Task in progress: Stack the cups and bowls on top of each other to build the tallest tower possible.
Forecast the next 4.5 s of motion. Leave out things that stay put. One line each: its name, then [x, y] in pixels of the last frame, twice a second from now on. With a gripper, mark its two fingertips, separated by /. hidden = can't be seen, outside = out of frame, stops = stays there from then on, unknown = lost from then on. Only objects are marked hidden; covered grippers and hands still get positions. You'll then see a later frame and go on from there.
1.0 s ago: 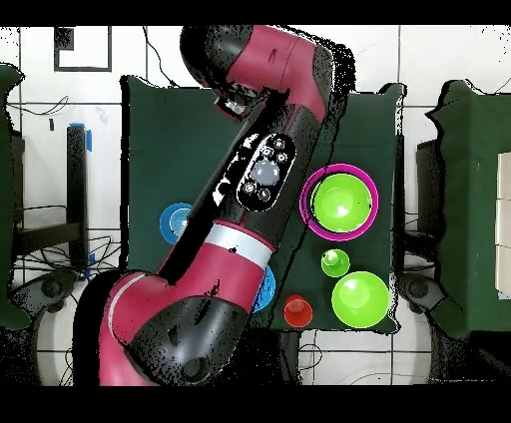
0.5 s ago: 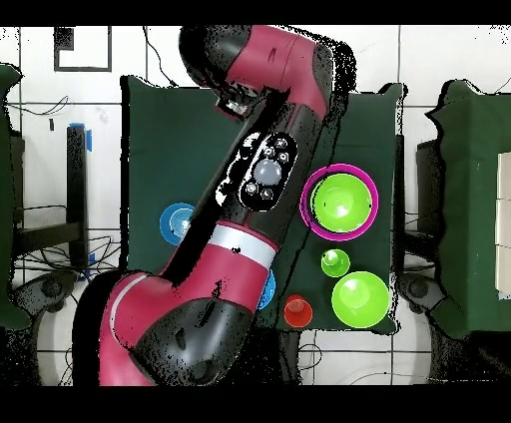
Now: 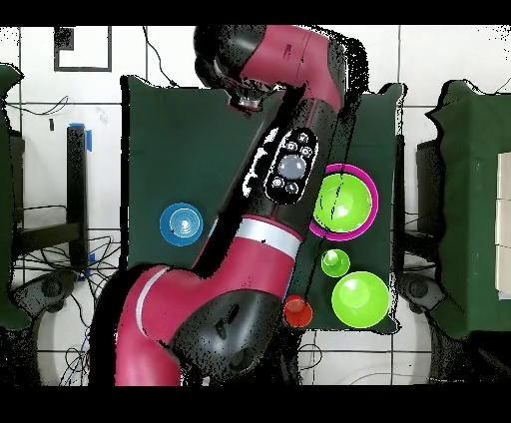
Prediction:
robot gripper: [240, 148]/[262, 153] [242, 150]/[263, 154] [236, 156]/[255, 160] [210, 163]/[229, 165] [176, 166]/[195, 168] [160, 164]/[180, 168] [154, 163]/[175, 166] [152, 164]/[173, 168] [162, 172]/[183, 178] [166, 180]/[188, 187]

